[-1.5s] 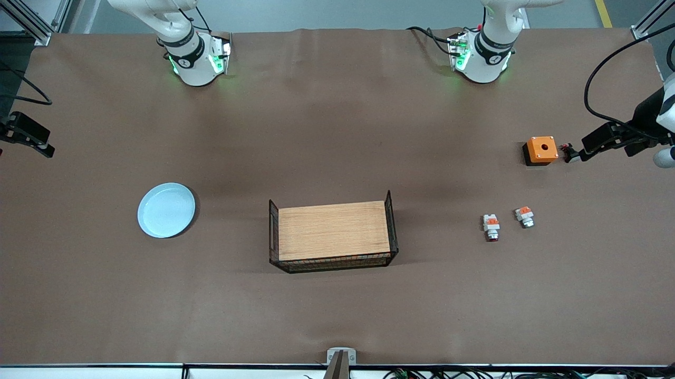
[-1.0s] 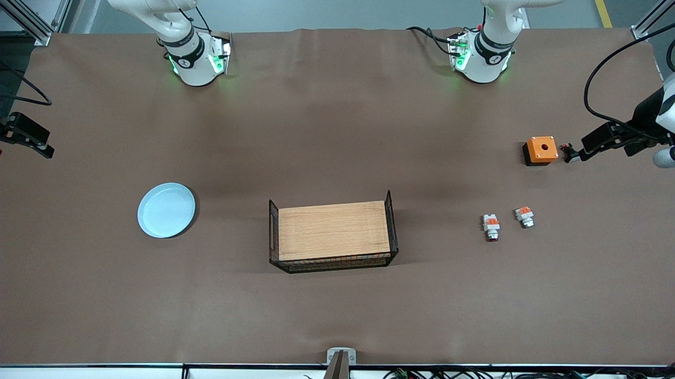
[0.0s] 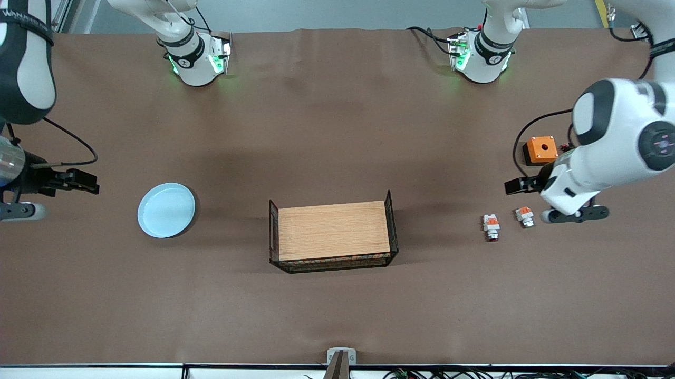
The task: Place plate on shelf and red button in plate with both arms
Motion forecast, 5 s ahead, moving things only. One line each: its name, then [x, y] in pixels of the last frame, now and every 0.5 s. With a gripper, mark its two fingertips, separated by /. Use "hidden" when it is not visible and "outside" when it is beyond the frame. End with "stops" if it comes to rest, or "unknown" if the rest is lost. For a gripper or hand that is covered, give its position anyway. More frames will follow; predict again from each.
light blue plate: [167, 210] [167, 210] [167, 210] [167, 210] [167, 210] [167, 210] [167, 209] [166, 208] [165, 206] [157, 202] [152, 193]
red and white push button: [490, 226] [490, 226] [490, 226] [490, 226] [490, 226] [492, 229] [494, 231] [507, 219] [519, 207] [518, 196] [505, 196]
robot's left gripper: [509, 191]/[542, 188] [488, 210]/[517, 207] [479, 221]/[506, 219] [477, 226]/[503, 224] [480, 227]/[501, 226] [485, 229]/[497, 228] [487, 233]/[498, 232] [494, 234]/[507, 233] [514, 219]/[528, 218] [509, 200]/[524, 196] [493, 199]/[507, 193]
robot's right gripper: [55, 192]/[96, 190] [84, 222]/[120, 215] [106, 244]/[137, 230] [123, 255]/[146, 236] [134, 256]/[155, 236] [141, 250]/[159, 232] [144, 246]/[157, 232] [152, 238]/[158, 231] [149, 232]/[150, 231] [136, 221]/[136, 220] [123, 208]/[124, 208]

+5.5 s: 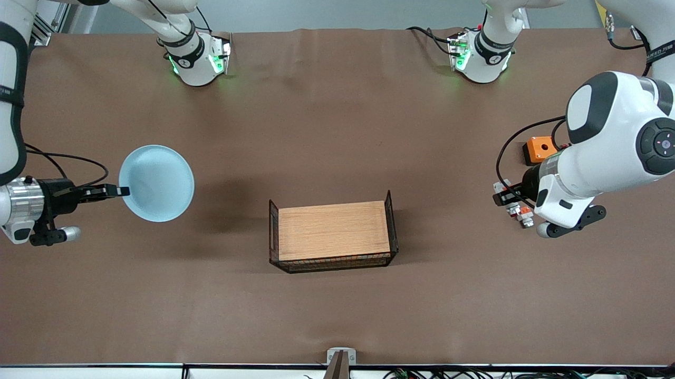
light blue plate: [156, 183] [187, 177] [239, 179] [294, 185] [326, 194] [334, 210] [333, 220] [337, 219] stops
robot's right gripper: [128, 191]/[129, 191] [156, 171]/[156, 171] [206, 158]/[207, 158] [277, 154]/[277, 155] [311, 164]/[311, 164] [312, 183]/[312, 183] [312, 196]/[313, 197] [315, 195]/[316, 196] [313, 198]/[313, 198] [315, 201]/[316, 202] [315, 201]/[317, 203]

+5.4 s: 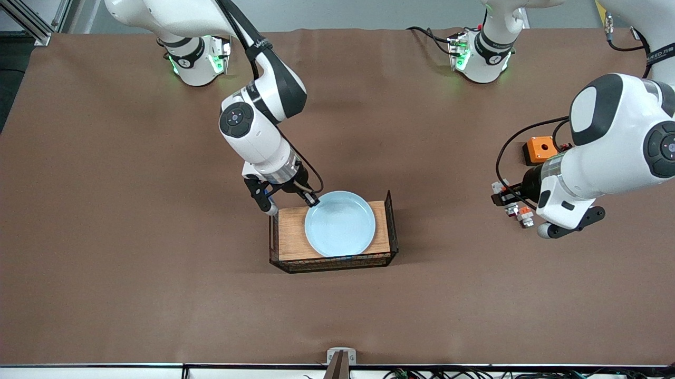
red and white push button: [506, 197] [503, 197] [470, 188] [418, 187] [371, 198] [353, 211] [344, 223] [342, 225] [342, 225] [338, 227] [336, 227]
robot's left gripper: [494, 200]/[508, 194] [493, 199]/[506, 194] [464, 192]/[477, 185] [408, 187]/[420, 177] [361, 203]/[367, 190] [335, 215]/[336, 201] [338, 233]/[338, 220] [336, 234]/[337, 221] [336, 234]/[337, 222] [334, 238]/[336, 217] [339, 239]/[344, 209]
robot's right gripper: [315, 201]/[317, 204] [308, 189]/[319, 203] [278, 150]/[299, 175] [188, 148]/[220, 166] [104, 157]/[145, 160] [46, 160]/[93, 157] [14, 151]/[61, 148] outside/[41, 127] [2, 125]/[50, 123] outside/[45, 122] [7, 122]/[55, 122]

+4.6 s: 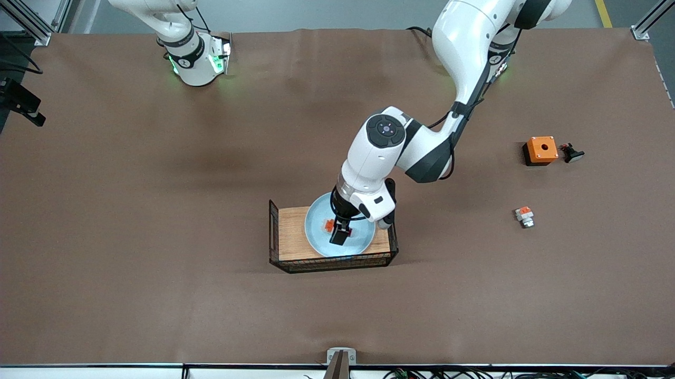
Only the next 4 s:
robot's left gripper: [333, 241]/[336, 214] [352, 235]/[359, 204] [433, 208]/[455, 180] [522, 179]/[555, 161] [569, 164]/[604, 154] [566, 160]/[601, 150] [568, 154]/[604, 145] [570, 150]/[607, 143] [576, 148]/[615, 143]
robot's right gripper: outside/[42, 123] [7, 122]/[55, 123] stops

